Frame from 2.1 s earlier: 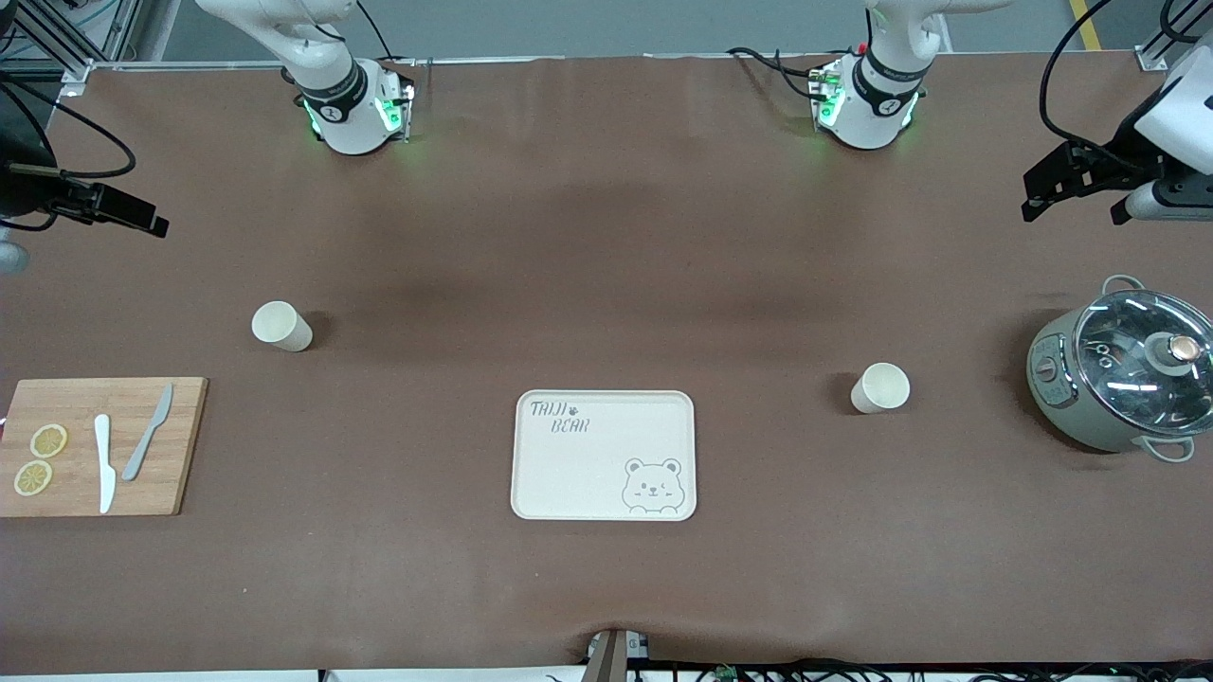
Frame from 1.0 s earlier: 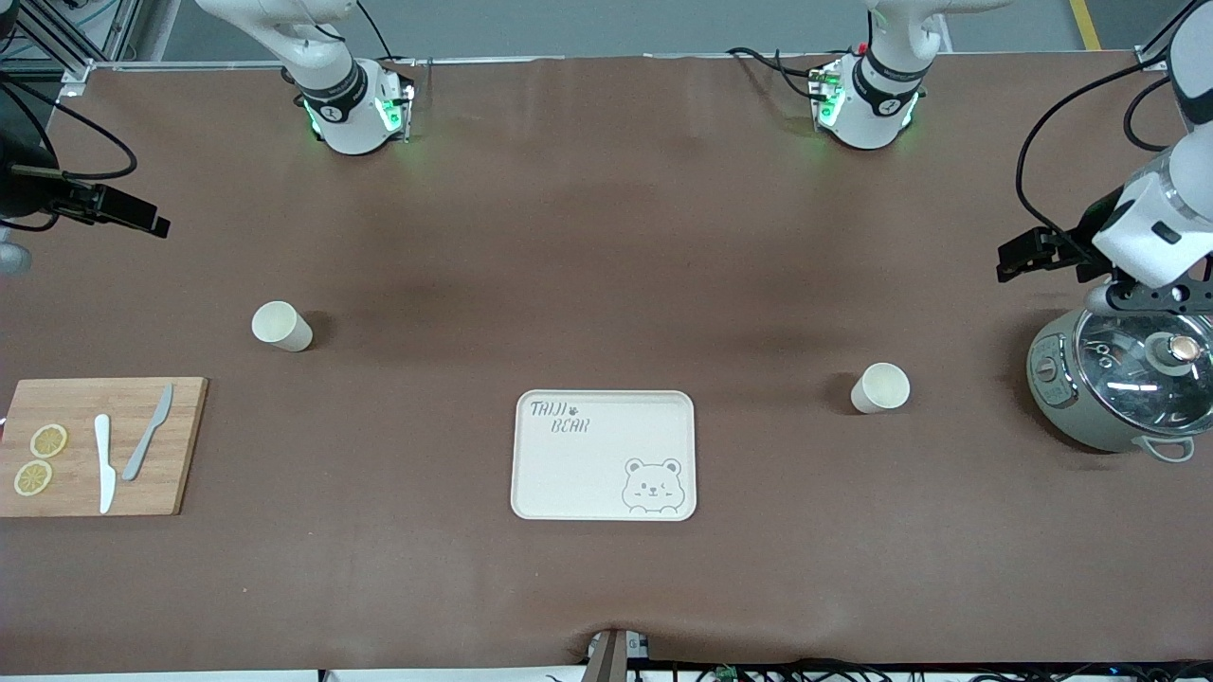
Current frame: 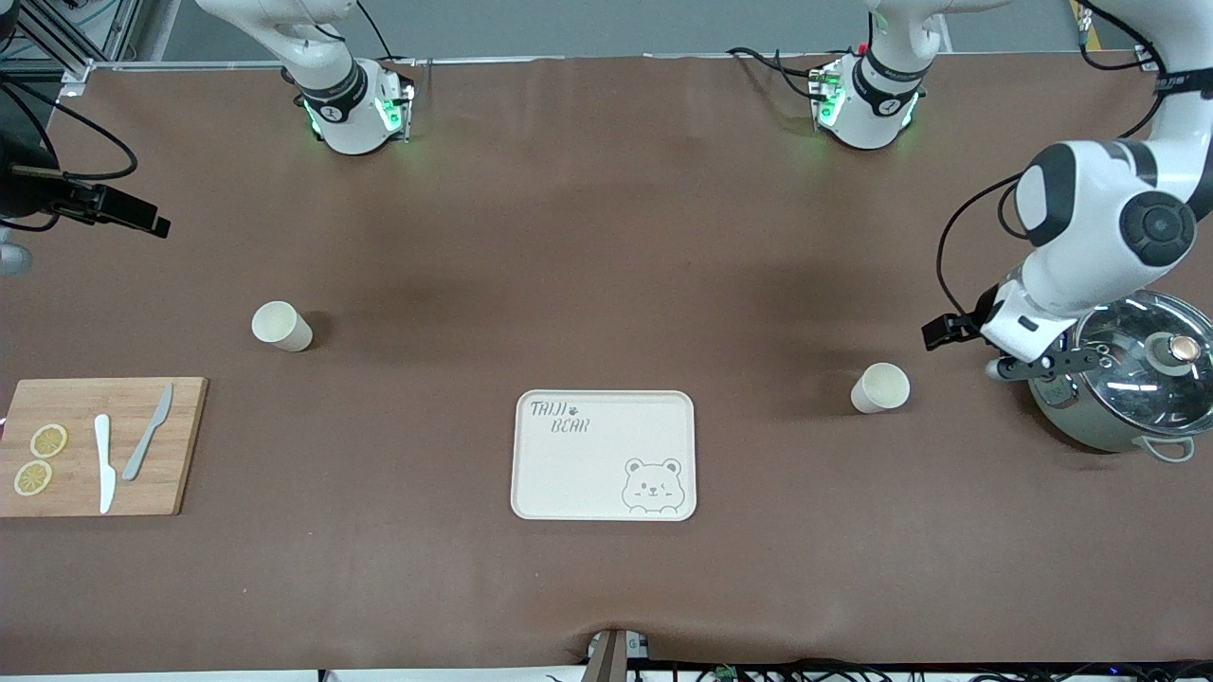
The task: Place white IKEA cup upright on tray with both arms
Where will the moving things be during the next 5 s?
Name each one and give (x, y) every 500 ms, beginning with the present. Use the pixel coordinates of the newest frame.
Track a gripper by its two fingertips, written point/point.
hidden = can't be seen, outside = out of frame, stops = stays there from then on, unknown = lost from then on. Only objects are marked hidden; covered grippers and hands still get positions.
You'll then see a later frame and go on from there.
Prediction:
white cup: (879, 388) (879, 388) (878, 388) (877, 389) (877, 390) (820, 404) (761, 419) (705, 433) (675, 439) (661, 439) (661, 439)
robot's left gripper: (930, 346)/(984, 340) (897, 366)/(942, 361) (890, 386)/(927, 380) (888, 389)/(905, 386) (895, 391)/(896, 391) (857, 409)/(859, 409) (773, 426)/(775, 425) (713, 426)/(714, 425) (684, 434)/(685, 433) (669, 435)/(680, 426) (673, 460)/(709, 428)
robot's right gripper: (100, 218)/(166, 229) (100, 218)/(166, 229) (101, 218)/(167, 229) (100, 218)/(166, 229) (101, 217)/(167, 229) (97, 219)/(161, 232) (96, 228)/(159, 242) (103, 271)/(163, 285) (117, 288)/(170, 301) (170, 298)/(217, 312) (217, 300)/(258, 312)

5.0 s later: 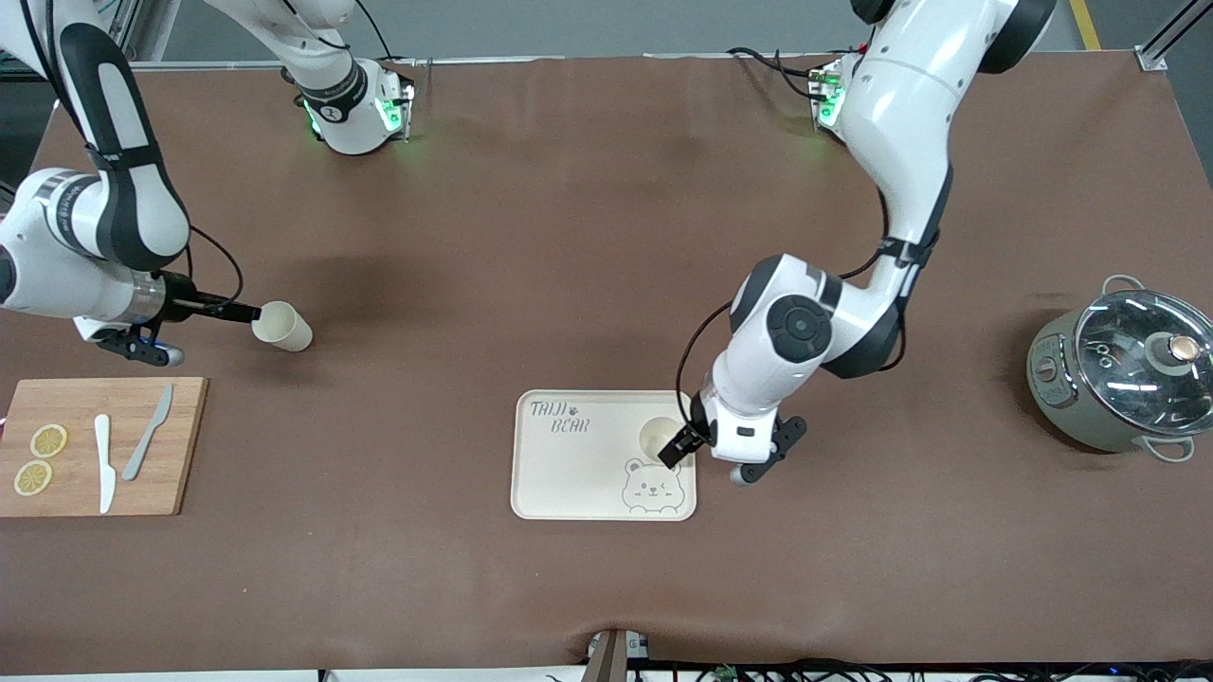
white cup: (281, 326) (281, 326) (340, 333) (401, 341) (513, 380) (541, 414) stops
robot's left gripper: (669, 459)/(703, 429) (777, 467)/(820, 428) (841, 423)/(891, 386) (936, 408)/(998, 382) (1037, 357)/(1114, 341) (1080, 334)/(1164, 325) (1048, 331)/(1132, 326) (1045, 300)/(1130, 295) (1045, 254)/(1134, 251) (1036, 210)/(1123, 206) (1038, 211)/(1124, 207)
robot's right gripper: (213, 301)/(255, 313) (245, 311)/(264, 316) (283, 313)/(284, 313) (379, 325)/(380, 325) (503, 362)/(504, 363) (532, 395)/(533, 396) (533, 397)/(535, 401) (526, 383)/(544, 418) (487, 371)/(521, 414) (394, 329)/(434, 375) (325, 300)/(380, 331)

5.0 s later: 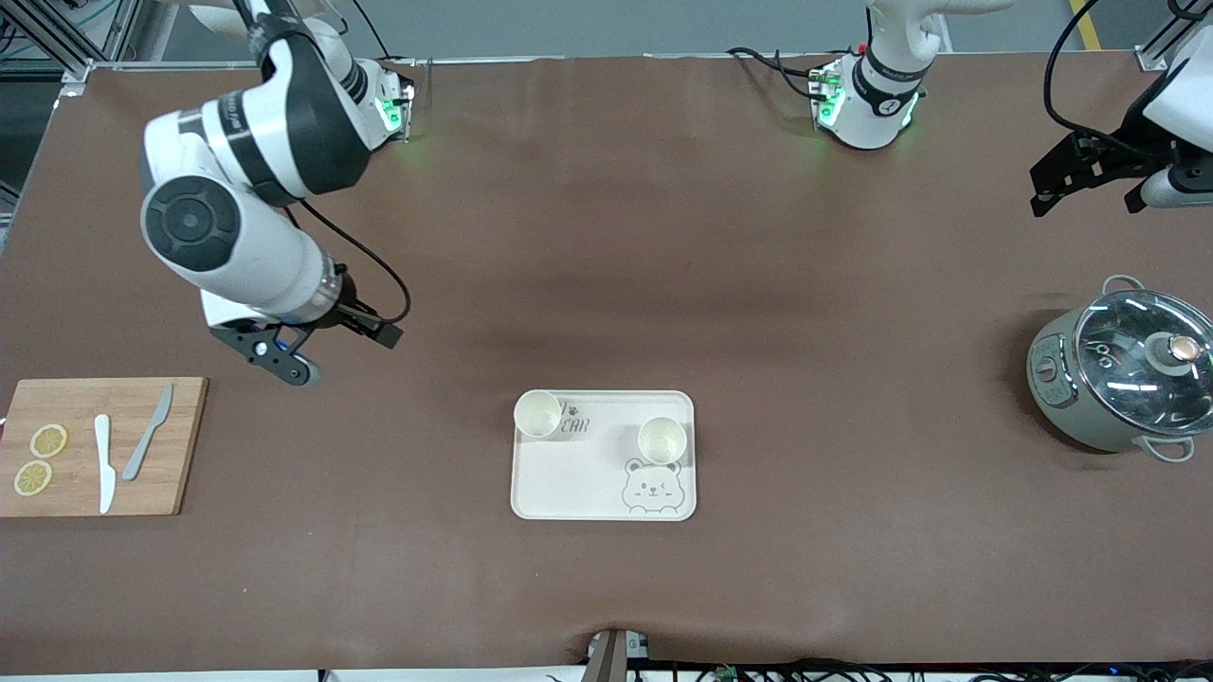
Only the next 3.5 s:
robot's left gripper: (1038, 210)/(1124, 207) (1038, 212)/(1125, 208) (1041, 216)/(1128, 212) (1034, 229)/(1120, 226) (1032, 243)/(1117, 241) (1028, 249)/(1111, 245) (1022, 261)/(1104, 257) (1048, 257)/(1133, 252)
robot's right gripper: (333, 301)/(387, 334) (255, 301)/(318, 316) (172, 294)/(237, 301) (121, 255)/(192, 256) (96, 233)/(172, 232) (93, 230)/(171, 227) (75, 220)/(155, 218) (78, 216)/(158, 214)

